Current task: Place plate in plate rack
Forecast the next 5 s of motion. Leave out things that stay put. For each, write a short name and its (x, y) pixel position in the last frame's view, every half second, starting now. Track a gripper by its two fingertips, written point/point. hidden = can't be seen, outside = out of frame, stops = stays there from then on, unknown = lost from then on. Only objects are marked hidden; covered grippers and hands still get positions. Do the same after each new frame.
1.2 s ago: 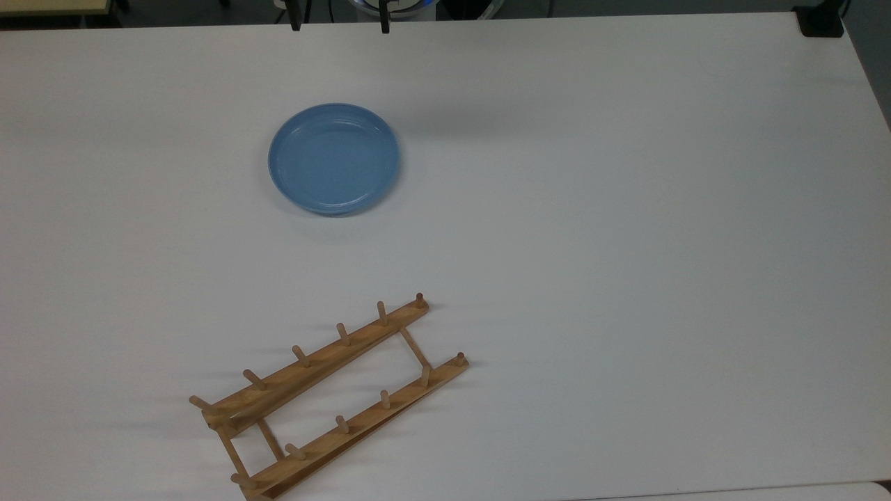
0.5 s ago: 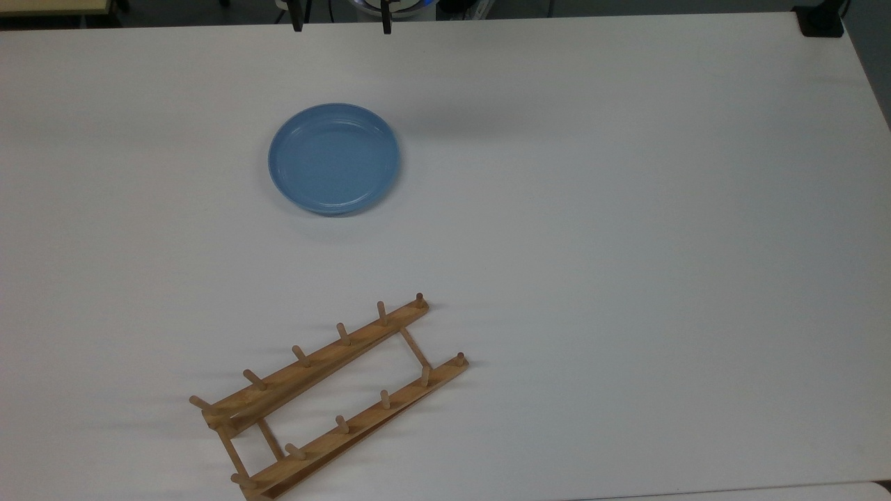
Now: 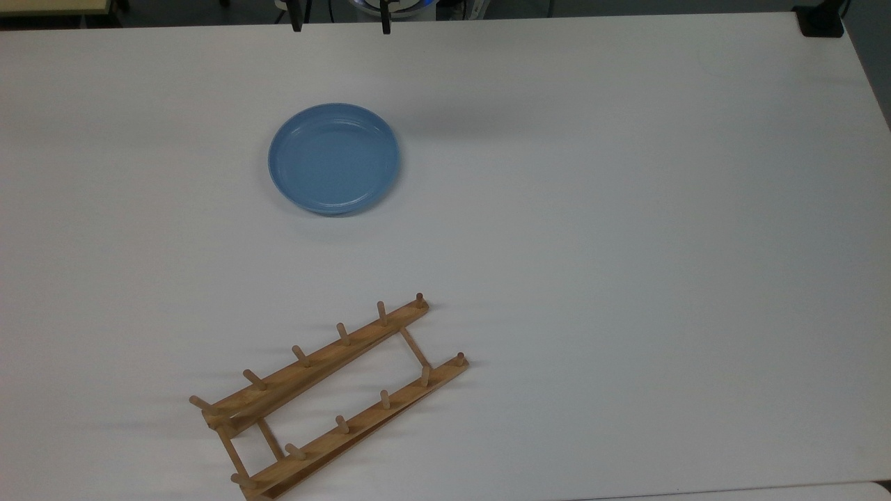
blue plate: (334, 159) (334, 159) (334, 159) (334, 159) (332, 159) (329, 160) (345, 186) (335, 187) (314, 196) (313, 240) (351, 301)
gripper: (303, 28)/(384, 31) (277, 41)/(356, 32) (239, 92)/(311, 87) (224, 150)/(287, 149) (230, 171)/(286, 172) (260, 180)/(285, 182) (278, 186)/(285, 187) (265, 171)/(269, 171) (227, 164)/(231, 164) (217, 187)/(221, 188) (278, 240)/(283, 242)

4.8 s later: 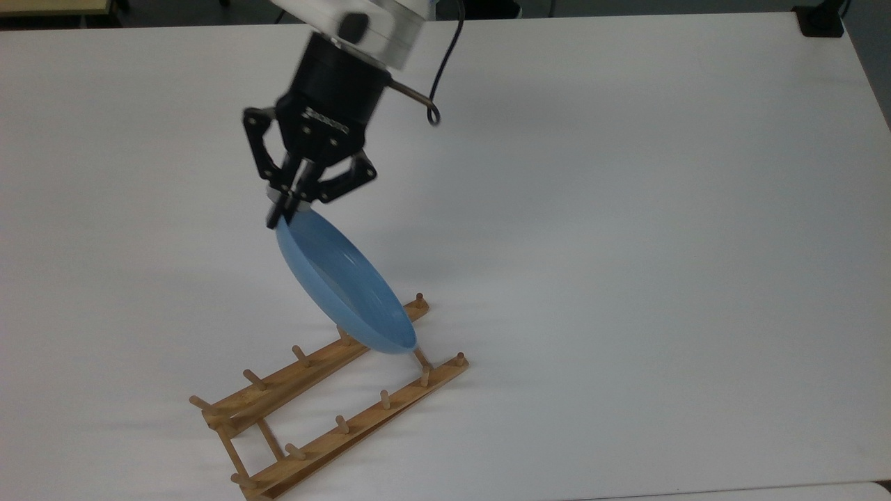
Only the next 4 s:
blue plate: (345, 280) (360, 332) (389, 345) stops
gripper: (265, 219)/(270, 220) (296, 266)/(300, 269) (333, 289)/(337, 291) (327, 287)/(356, 302) (301, 231)/(383, 274) (321, 126)/(392, 165) (364, 6)/(420, 43) (345, 18)/(415, 44) (309, 26)/(391, 32)

